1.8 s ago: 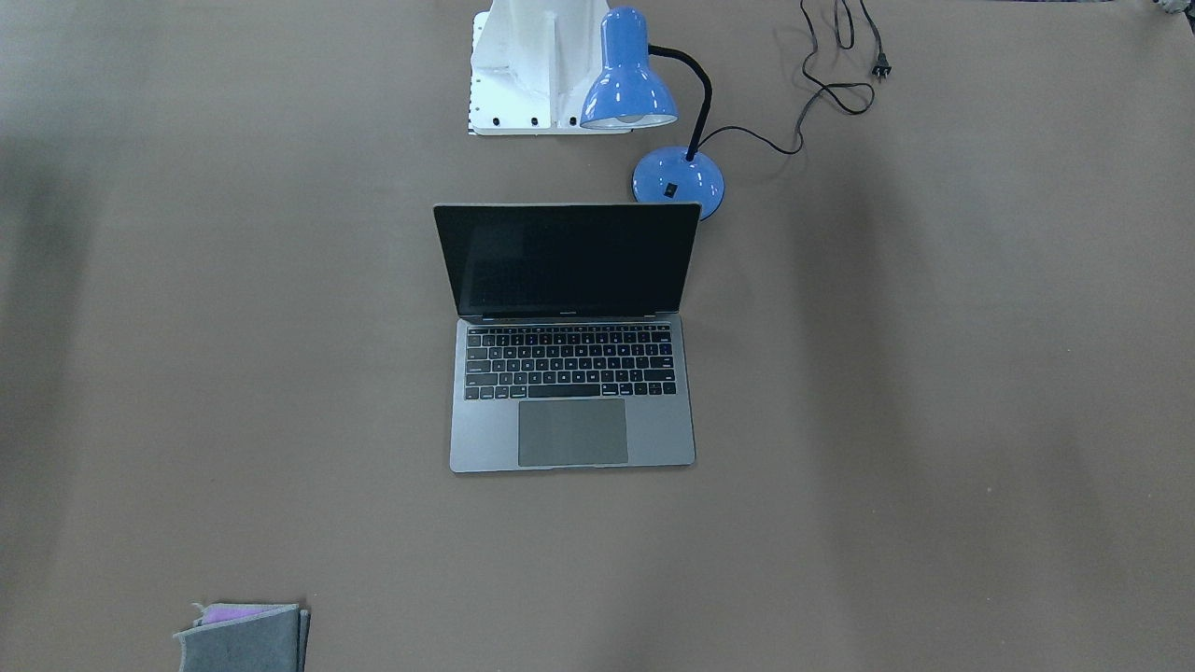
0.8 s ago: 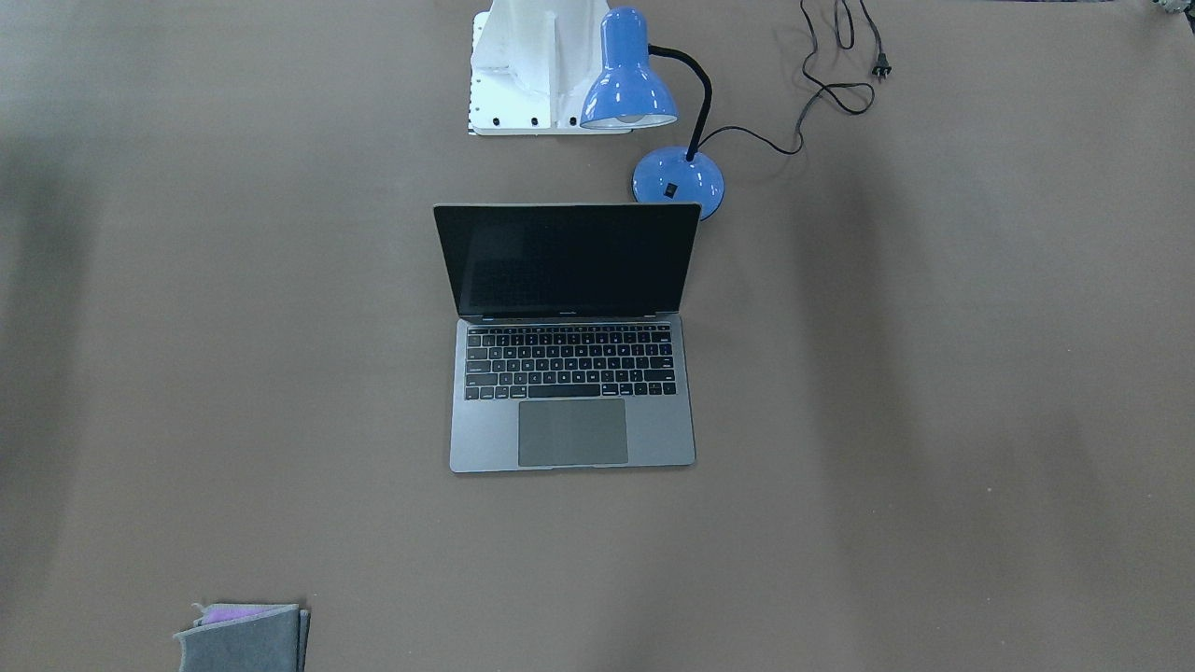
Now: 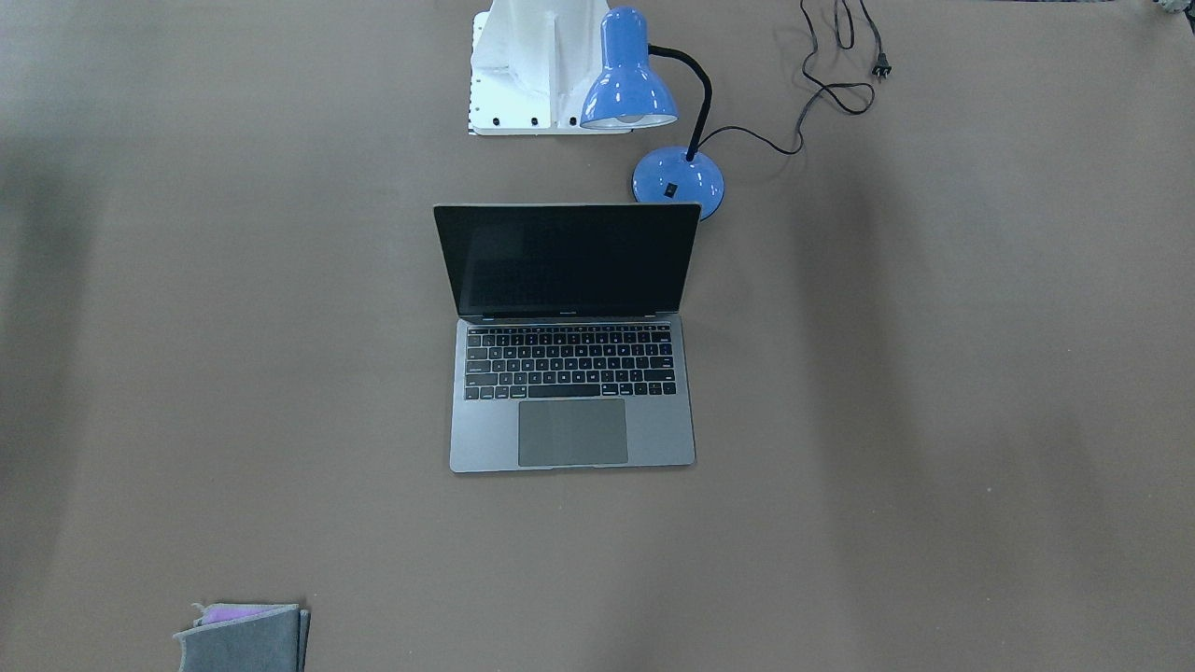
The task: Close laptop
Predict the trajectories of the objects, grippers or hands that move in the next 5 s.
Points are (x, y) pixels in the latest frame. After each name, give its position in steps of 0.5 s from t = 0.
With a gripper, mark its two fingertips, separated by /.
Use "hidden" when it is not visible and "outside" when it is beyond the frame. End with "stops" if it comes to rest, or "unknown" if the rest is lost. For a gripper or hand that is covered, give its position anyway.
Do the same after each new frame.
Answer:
robot's left gripper: outside outside outside outside/(1153, 296) (1098, 323)/(1032, 316) (922, 293)/(868, 290) (821, 252)/(768, 243) (731, 222)/(681, 215) (668, 211)/(659, 210) (635, 205)/(635, 205) (624, 236)/(624, 236)
robot's right gripper: outside outside outside outside (136, 284)/(62, 309) (239, 238)/(170, 261) (363, 194)/(305, 218) (412, 179)/(359, 203) (442, 183)/(414, 196) (473, 199)/(473, 199) (493, 235)/(493, 235)

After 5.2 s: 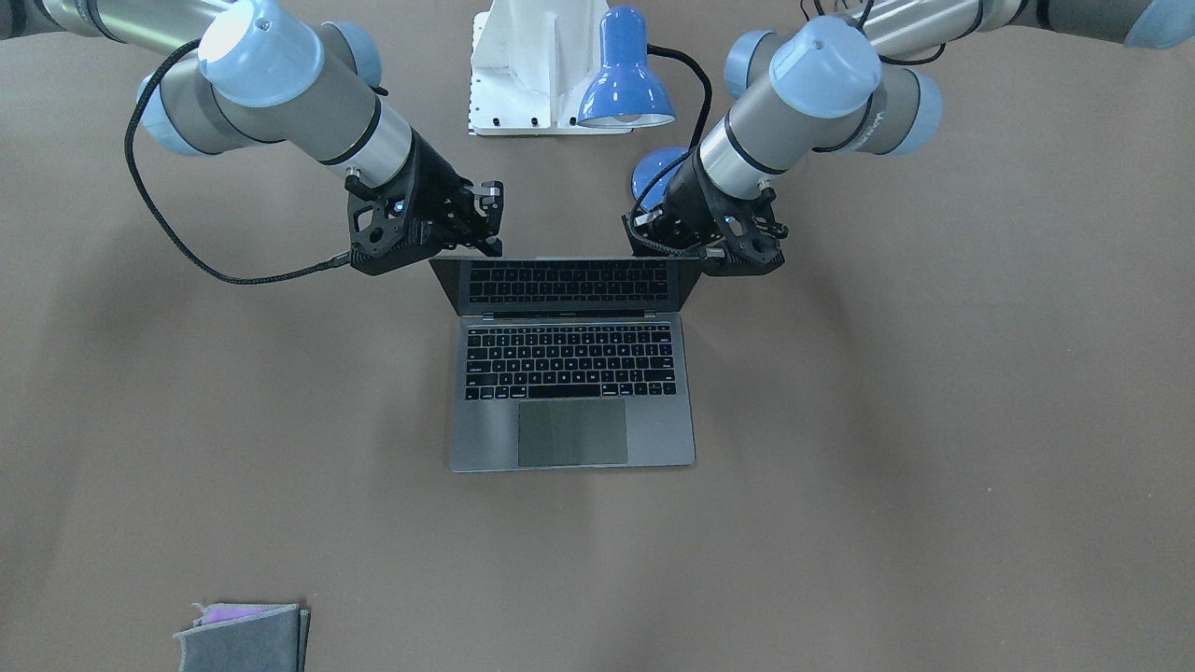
silver laptop: (570, 362) (571, 387) stops
robot's left gripper: (630, 270)/(630, 270) (641, 329)/(641, 329) (635, 359)/(635, 359) (645, 411)/(645, 411) (653, 424)/(653, 424) (655, 427)/(655, 427) (658, 430)/(658, 430) (661, 435)/(661, 435) (683, 444)/(683, 444) (846, 437)/(826, 441) (1132, 416)/(1071, 420)
robot's right gripper: (500, 257)/(500, 257) (503, 326)/(503, 326) (515, 381)/(515, 381) (515, 411)/(515, 411) (507, 431)/(507, 431) (502, 434)/(502, 434) (499, 433)/(499, 433) (500, 438)/(500, 438) (464, 447)/(449, 450) (322, 460)/(253, 475) (88, 417)/outside

